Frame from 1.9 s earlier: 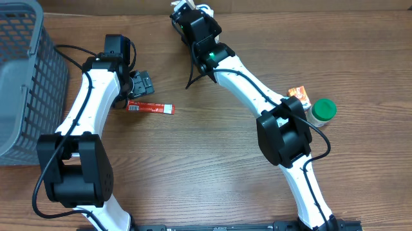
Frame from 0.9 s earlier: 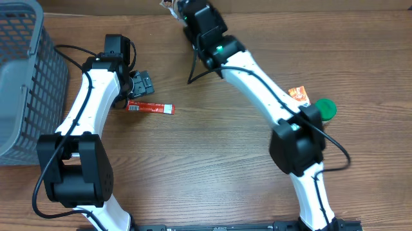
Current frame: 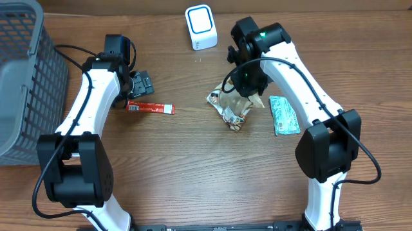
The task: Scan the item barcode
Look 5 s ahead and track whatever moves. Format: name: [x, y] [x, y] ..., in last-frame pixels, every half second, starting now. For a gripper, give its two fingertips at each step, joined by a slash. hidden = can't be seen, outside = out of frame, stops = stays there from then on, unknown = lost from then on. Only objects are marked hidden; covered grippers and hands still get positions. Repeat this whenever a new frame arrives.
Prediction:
beige and brown snack pouch: [235, 105] [232, 112] [228, 110] [224, 108] [225, 106] [228, 99] [225, 95] [216, 101] [220, 103] [232, 108] [238, 111]
robot's right gripper: [245, 94]/[249, 92] [243, 102]/[259, 94] [235, 92]/[258, 82] [225, 82]/[240, 81] [202, 96]/[205, 97] [214, 120]/[217, 120] [232, 130]/[235, 130] [214, 103]/[216, 103] [219, 106]/[221, 105] [246, 117]/[247, 117] [234, 103]/[235, 103]

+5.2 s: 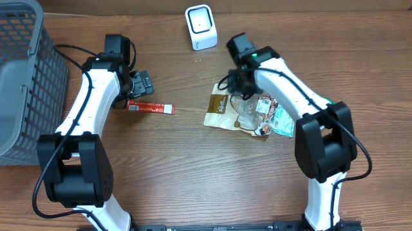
beige and brown snack pouch: [238, 111] [238, 111] [236, 124] [236, 124] [239, 123] [258, 121] [267, 118] [255, 116] [272, 118] [277, 117] [277, 117]
teal packet: [284, 116] [284, 116] [284, 116] [284, 116] [284, 116] [289, 116] [301, 114] [301, 114] [302, 113] [307, 110] [307, 110]
small orange packet: hidden [302, 98] [302, 98] [302, 98] [302, 98] [304, 97] [310, 95] [310, 95] [312, 94] [317, 92] [317, 92]
jar with green lid: [321, 112] [321, 112] [321, 112] [321, 112] [321, 112] [321, 112] hidden hidden hidden hidden [334, 114]
robot's right gripper: [242, 88]/[243, 88] [264, 89]/[267, 89] [269, 125]/[271, 125] [239, 115]/[239, 115] [217, 128]/[218, 127] [240, 122]/[242, 121] [248, 117]/[252, 117] [222, 106]/[227, 106] [246, 116]/[253, 116] [229, 96]/[239, 98] [204, 105]/[218, 106]

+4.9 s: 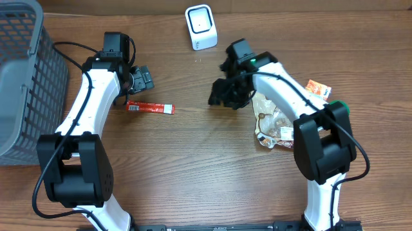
red stick sachet: [151, 108] [151, 108] [151, 108] [151, 108] [151, 111] [159, 113] [173, 115] [186, 116] [186, 116] [186, 116] [184, 119]
robot's left gripper: [118, 93]/[147, 84] [122, 101]/[143, 94] [118, 101]/[137, 91] [126, 107]/[138, 100] [136, 111]/[147, 105] [152, 112]/[161, 107] [181, 123]/[191, 119] [181, 126]/[197, 122] [166, 101]/[180, 95] [170, 106]/[180, 103] [174, 115]/[180, 113]
robot's right gripper: [209, 103]/[223, 105] [181, 109]/[196, 107] [179, 111]/[198, 106] [188, 110]/[209, 105] [196, 110]/[218, 106] [211, 108]/[233, 106] [220, 109]/[238, 108] [222, 108]/[240, 107] [217, 108]/[236, 107] [217, 108]/[235, 107] [219, 111]/[237, 111]

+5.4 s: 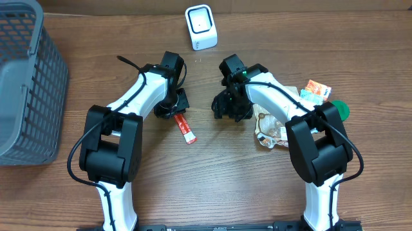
robot's left gripper: [174, 115]/[180, 113] [178, 113]/[178, 113] [177, 113]/[177, 113] [180, 103]/[180, 103] [180, 106]/[180, 106] [180, 107]/[180, 107] [179, 108]/[179, 108] stops
robot's right gripper: [217, 117]/[235, 117] [212, 120]/[230, 120] [202, 119]/[217, 120] [191, 121]/[204, 122] [181, 127]/[193, 126] [183, 122]/[196, 119] [181, 123]/[193, 119] [181, 125]/[193, 122] [181, 134]/[191, 131] [182, 133]/[190, 131] [186, 133]/[191, 131]

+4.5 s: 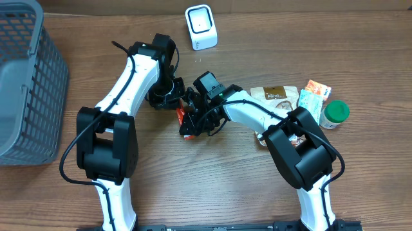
red stick sachet: [182, 117] [181, 118] [181, 118] [180, 117] [180, 117] [180, 117] [179, 121] [176, 119] [172, 113] [174, 113] [176, 114]
robot's left gripper: [179, 108]/[179, 108] [177, 109]/[177, 109] [177, 109]/[177, 109] [177, 109]/[177, 109] [169, 105]/[184, 101] [172, 107]/[182, 105] [180, 109]/[180, 109] [174, 109]/[174, 109] [171, 103]/[171, 103] [177, 104]/[177, 104] [175, 104]/[175, 104]
robot's right gripper: [182, 133]/[190, 131] [186, 133]/[191, 131] [185, 130]/[190, 129] [186, 130]/[188, 129] [192, 124]/[197, 124] [200, 121]/[206, 121] [200, 121]/[206, 121] [197, 120]/[206, 121] [182, 117]/[190, 118] [178, 121]/[185, 121] [176, 123]/[183, 123]

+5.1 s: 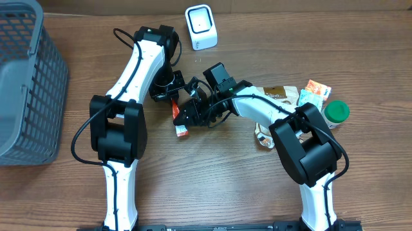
red stick sachet: [176, 114] [176, 114] [176, 114] [179, 113] [182, 112] [185, 113] [188, 113] [193, 117] [205, 95] [210, 40] hidden
robot's left gripper: [175, 104]/[175, 104] [175, 104]/[175, 104] [175, 103]/[175, 103] [152, 102]/[180, 96] [130, 98]/[158, 88] [116, 86]/[145, 84] [112, 85]/[142, 86] stops
robot's right gripper: [176, 124]/[182, 124] [174, 126]/[179, 126] [179, 126]/[179, 126] [183, 124]/[183, 124] [183, 125]/[183, 125] [187, 127]/[187, 127] [189, 127]/[189, 127] [196, 132]/[196, 132] [212, 111]/[213, 111] [223, 56]/[223, 56] [225, 19]/[226, 18]

